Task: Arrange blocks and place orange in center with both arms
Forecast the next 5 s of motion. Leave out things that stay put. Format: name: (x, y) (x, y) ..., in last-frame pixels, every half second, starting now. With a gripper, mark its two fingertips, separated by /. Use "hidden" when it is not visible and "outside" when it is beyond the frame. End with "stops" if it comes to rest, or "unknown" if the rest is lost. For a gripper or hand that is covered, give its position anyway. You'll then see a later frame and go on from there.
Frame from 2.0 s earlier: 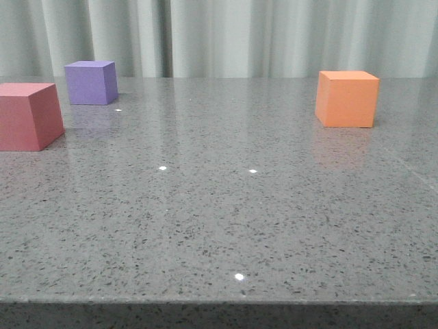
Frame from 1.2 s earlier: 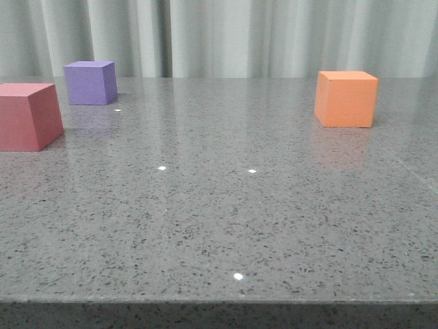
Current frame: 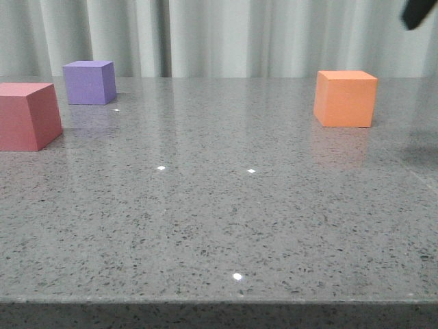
orange block: (346, 99) (346, 99) (341, 93) (299, 67) (207, 58) (182, 83) (172, 95) stops
right gripper: (409, 29)/(437, 31) (354, 64)/(403, 63) (308, 86)/(371, 83) (273, 60)/(328, 56) (181, 50)/(231, 59) (157, 76)/(206, 83) (143, 80)/(198, 87) (158, 60)/(221, 65) (239, 14)/(300, 11) outside outside

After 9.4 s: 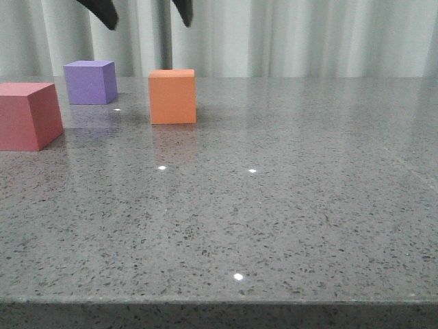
orange block: (172, 97) (170, 86) (169, 76) (168, 65) (130, 61) (91, 58) (53, 54) (56, 69) (62, 83) (64, 90) (66, 95)
left gripper: (113, 29)/(188, 26) (123, 40)/(190, 41) (134, 52)/(192, 56) (144, 63)/(194, 71) (105, 58)/(156, 66) (65, 53)/(118, 62) (26, 49)/(81, 58) (28, 64)/(83, 74) (35, 77)/(88, 88) (37, 86)/(90, 96) (34, 84)/(93, 93)

